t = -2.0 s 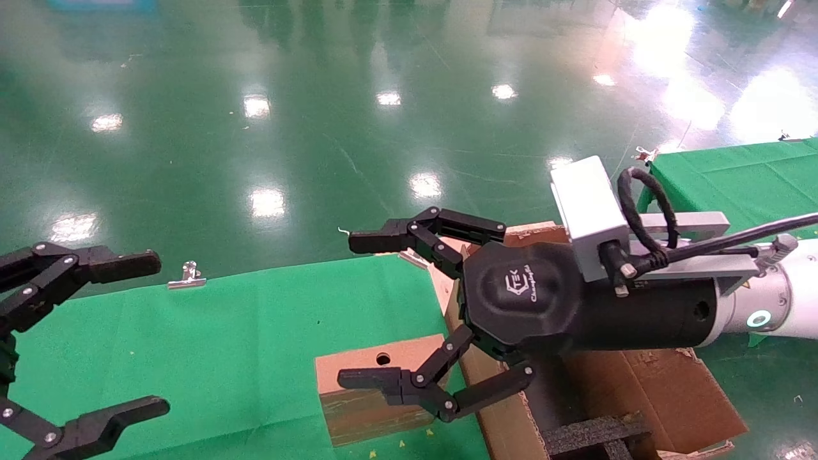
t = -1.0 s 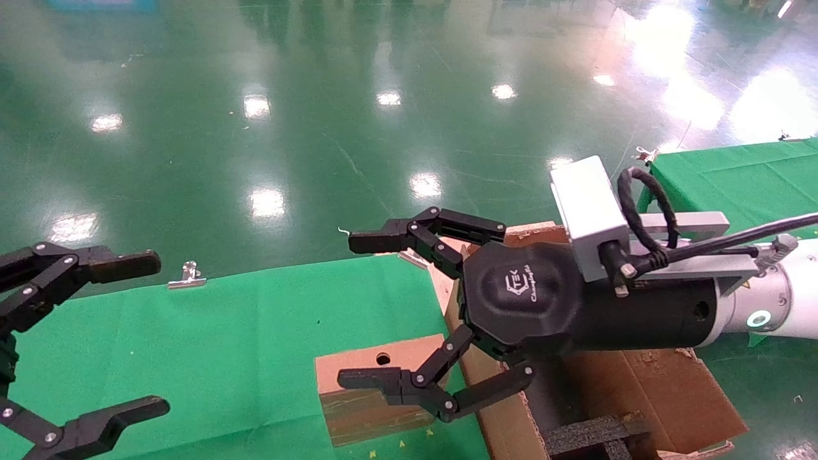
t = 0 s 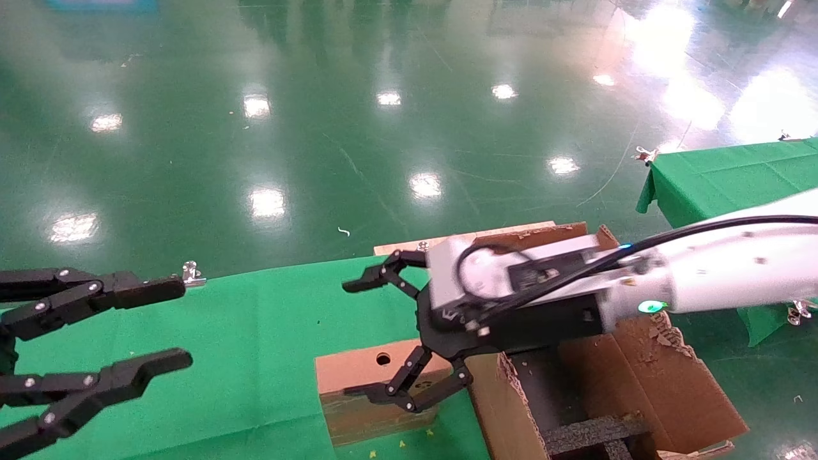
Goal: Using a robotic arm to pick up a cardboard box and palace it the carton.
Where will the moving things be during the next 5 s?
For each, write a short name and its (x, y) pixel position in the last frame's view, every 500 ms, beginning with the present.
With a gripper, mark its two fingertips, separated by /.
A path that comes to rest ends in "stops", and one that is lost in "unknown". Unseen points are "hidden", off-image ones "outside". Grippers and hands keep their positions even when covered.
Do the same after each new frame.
small brown cardboard box: (381, 390) (381, 390) (381, 390) (381, 390) (381, 390) (380, 389) (368, 353) (361, 259) (443, 188) (556, 195) (587, 236)
robot's left gripper: (80, 395)/(78, 314) (90, 364)/(89, 337) (91, 353)/(91, 347) (91, 353)/(91, 346) (90, 363)/(89, 337) (80, 395)/(78, 314) (60, 425)/(59, 298) (53, 434)/(53, 294) stops
robot's right gripper: (350, 382)/(348, 299) (364, 388)/(351, 321) (386, 394)/(367, 335) (398, 401)/(376, 344) (397, 402)/(376, 348) (391, 393)/(377, 357) (380, 366)/(373, 346) (370, 239)/(365, 219) (457, 175)/(454, 155) (584, 195)/(583, 178) (623, 245)/(621, 229)

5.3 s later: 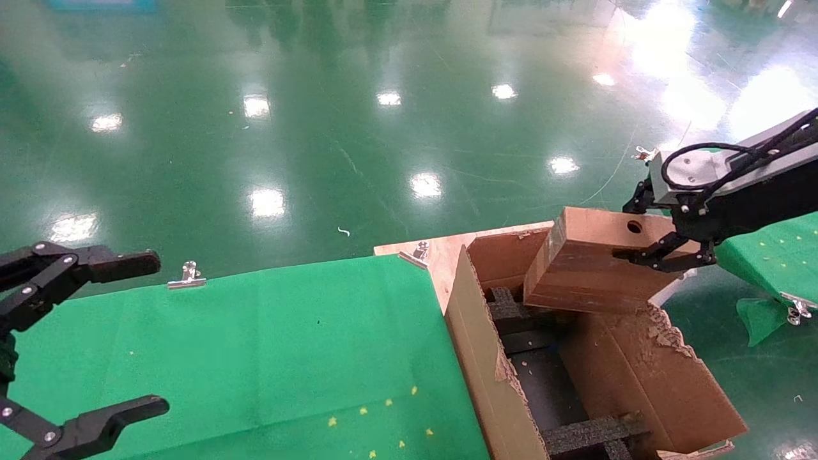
small brown cardboard box: (605, 261) (633, 308) (631, 330) (631, 325) (630, 320) (628, 318) (620, 329) (611, 340) (605, 350) (605, 357) (606, 364)
robot's right gripper: (623, 253)/(621, 237) (629, 283)/(633, 272) (630, 294)/(641, 289) (628, 289)/(639, 285) (631, 281)/(643, 278) (629, 292)/(641, 289) (616, 305)/(628, 301) (602, 319)/(612, 315) (597, 338)/(607, 335) (597, 353)/(607, 349) (597, 352)/(610, 347)

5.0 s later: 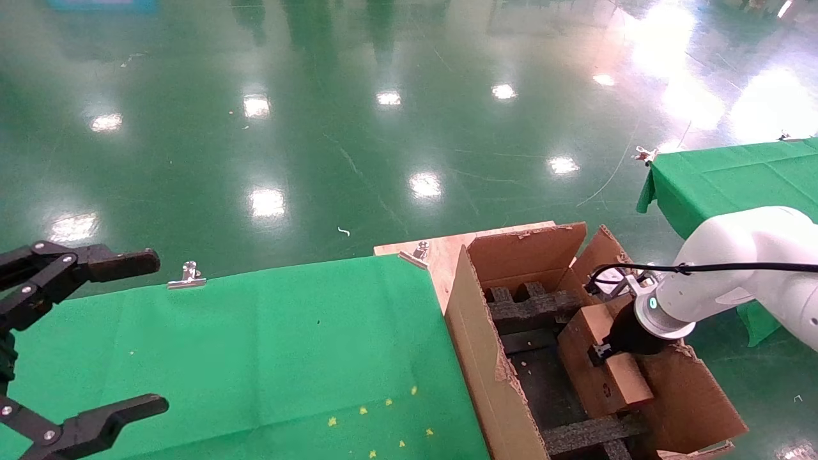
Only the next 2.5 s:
small brown cardboard box: (606, 364) (588, 382) stops
robot's right gripper: (597, 352)/(610, 347) (588, 334)/(613, 326) (530, 245)/(567, 237) (463, 190)/(503, 191) (430, 201)/(469, 202) (377, 245)/(410, 228)

